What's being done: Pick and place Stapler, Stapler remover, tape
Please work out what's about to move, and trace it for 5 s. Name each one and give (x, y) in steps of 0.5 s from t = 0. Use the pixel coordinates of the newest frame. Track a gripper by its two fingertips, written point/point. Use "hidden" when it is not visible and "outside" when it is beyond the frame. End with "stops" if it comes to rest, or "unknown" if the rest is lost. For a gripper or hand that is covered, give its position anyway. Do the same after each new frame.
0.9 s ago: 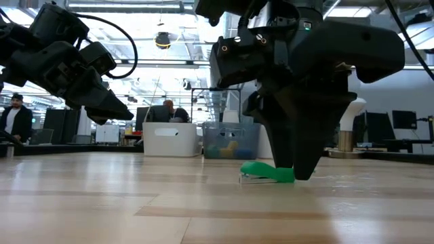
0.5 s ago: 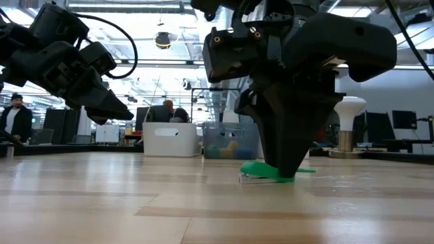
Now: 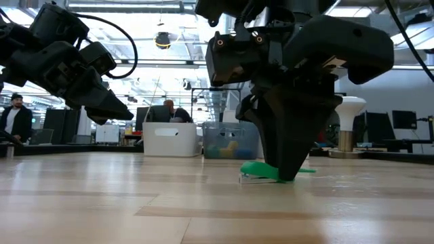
green stapler: (269, 173) (267, 172) (261, 150) (232, 108) (223, 103) (221, 108) (231, 132) (234, 140) (235, 143) stops
robot's left gripper: (132, 117)/(126, 110) (132, 117)/(126, 110) (132, 117)/(126, 110) (132, 118)/(125, 110) (131, 118)/(125, 111) (131, 118)/(125, 112) (131, 119)/(124, 112) (131, 119)/(124, 112) (132, 117)/(125, 110) (129, 59)/(116, 44) outside
robot's right gripper: (293, 187)/(281, 186) (287, 188)/(283, 187) (268, 147)/(264, 149) (242, 110)/(240, 111) (232, 106)/(231, 106) (224, 110)/(225, 110) (229, 128)/(230, 128) (231, 134)/(233, 134) (245, 134)/(248, 133) (261, 99)/(260, 99) (283, 11)/(284, 16)

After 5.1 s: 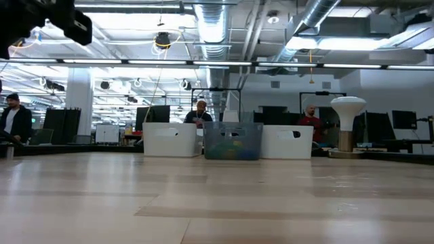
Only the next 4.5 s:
robot's right gripper: outside/(292, 3) outside outside/(337, 13) (358, 32)/(341, 48) stops

